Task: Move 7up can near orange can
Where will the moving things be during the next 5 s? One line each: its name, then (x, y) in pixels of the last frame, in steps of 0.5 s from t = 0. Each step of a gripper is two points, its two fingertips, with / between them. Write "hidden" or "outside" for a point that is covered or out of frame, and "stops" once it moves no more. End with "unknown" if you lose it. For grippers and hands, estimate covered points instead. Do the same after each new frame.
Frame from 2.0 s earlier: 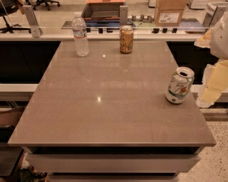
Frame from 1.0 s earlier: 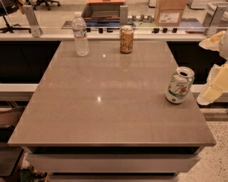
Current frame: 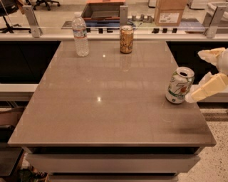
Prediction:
white and green 7up can: (180, 85) (180, 85) (180, 85) (180, 85) (180, 85) (180, 85) (179, 86) (178, 86) (177, 86) (176, 79) (174, 60)
robot gripper: (187, 99)/(199, 54) (184, 99)/(197, 58) (181, 100)/(196, 62) (177, 103)/(193, 66) (175, 106)/(191, 68) (173, 101)/(187, 69) (170, 92)/(180, 76) (169, 90)/(179, 76) (168, 90)/(178, 76) (167, 83)/(177, 69) (165, 62)/(174, 52)

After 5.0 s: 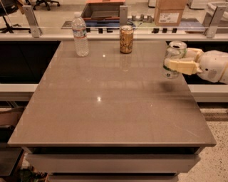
white and green 7up can: (174, 60) (170, 43) (164, 31) (159, 28) (154, 30) (151, 33) (147, 35) (146, 38) (146, 43) stops
robot gripper: (165, 62)/(174, 52) (161, 45)/(171, 34) (155, 32)/(165, 22) (151, 30)/(159, 21) (146, 31)/(155, 23) (144, 33)/(152, 26) (140, 36)/(148, 28) (139, 39)/(147, 32) (139, 43)/(147, 36) stops

